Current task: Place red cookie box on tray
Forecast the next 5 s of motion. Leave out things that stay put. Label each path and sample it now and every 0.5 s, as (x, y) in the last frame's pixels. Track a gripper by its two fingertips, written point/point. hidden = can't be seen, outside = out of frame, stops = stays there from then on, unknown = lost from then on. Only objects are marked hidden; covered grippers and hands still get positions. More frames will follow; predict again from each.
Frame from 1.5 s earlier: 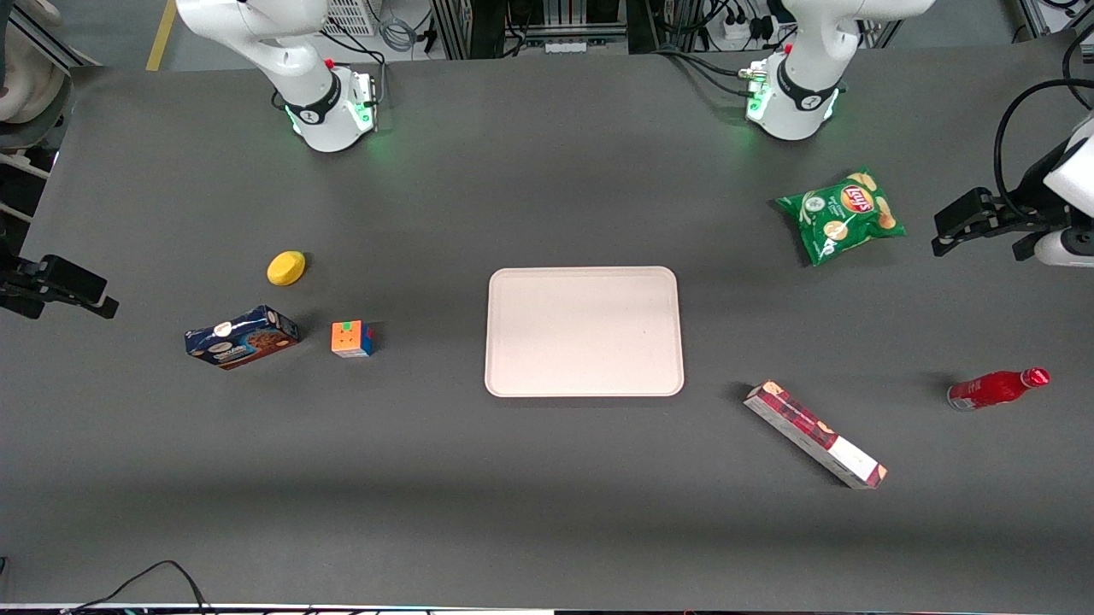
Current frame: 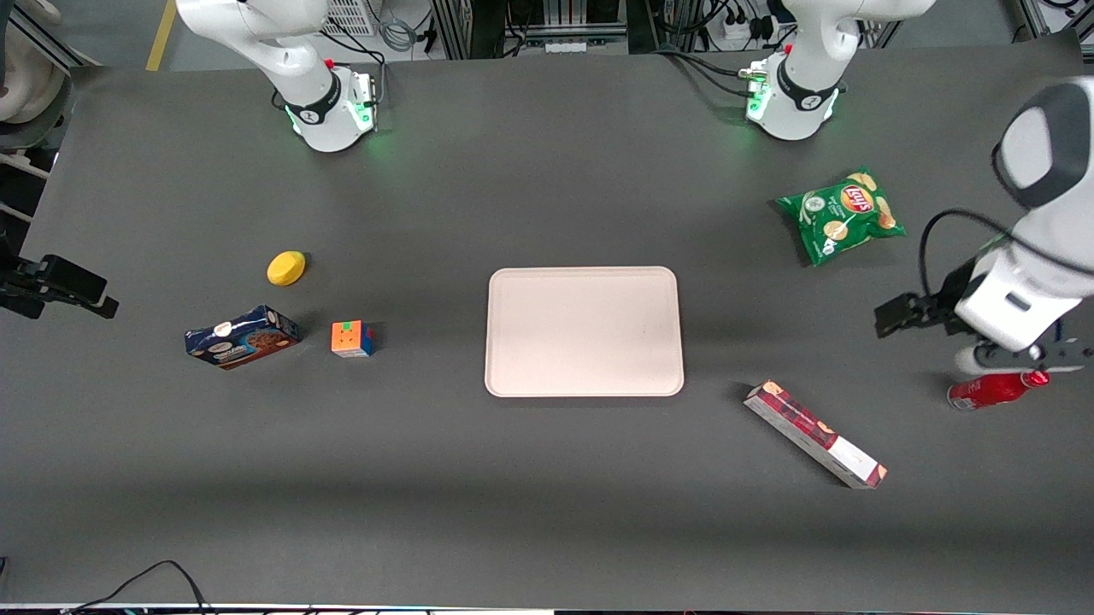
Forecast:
red cookie box: (815, 436) (815, 436) (815, 436) (815, 436) (815, 436) (811, 439) (821, 436) (824, 425) (751, 374) (677, 343) (661, 335)
gripper: (879, 333)/(942, 330) (830, 411)/(875, 390) (828, 449)/(865, 422) (813, 464)/(845, 434) (814, 460)/(834, 441) (814, 457)/(823, 447) (811, 447)/(820, 441) (829, 445)/(842, 444) (743, 393)/(756, 393) (664, 359)/(676, 359) (656, 347)/(666, 347)

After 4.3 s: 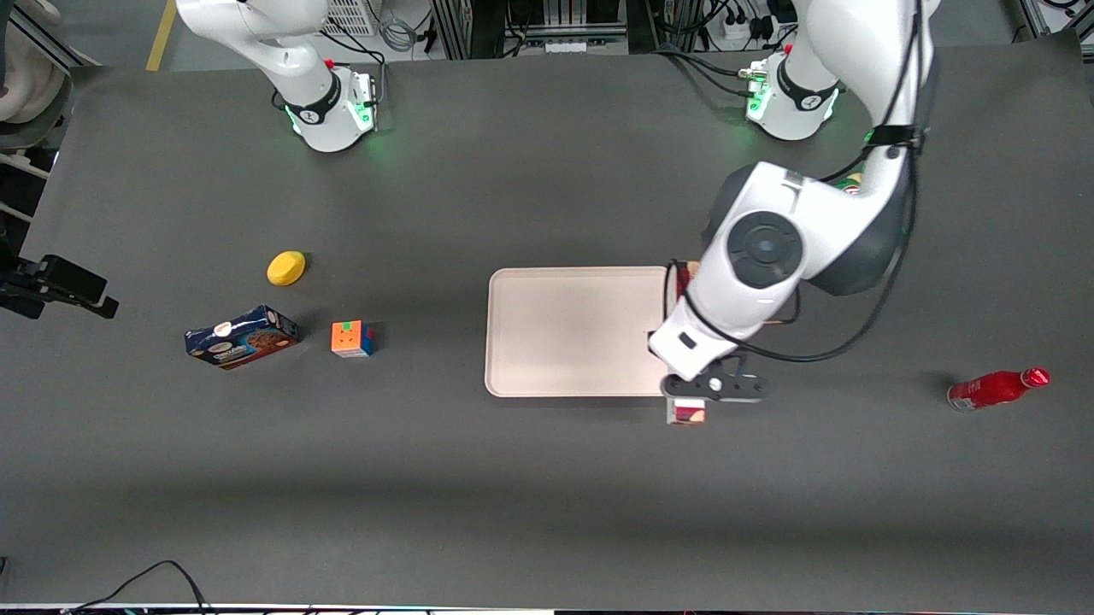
red cookie box: (687, 343) (666, 342) (656, 327) stops
gripper: (680, 363)/(693, 364) (658, 358)/(669, 358) (646, 336)/(657, 336) (648, 333)/(658, 333) (649, 335)/(659, 335) (640, 335)/(672, 335) (652, 342)/(702, 341) (773, 353)/(836, 358) (913, 309)/(987, 309) (970, 257)/(1051, 256) (973, 254)/(1055, 254)

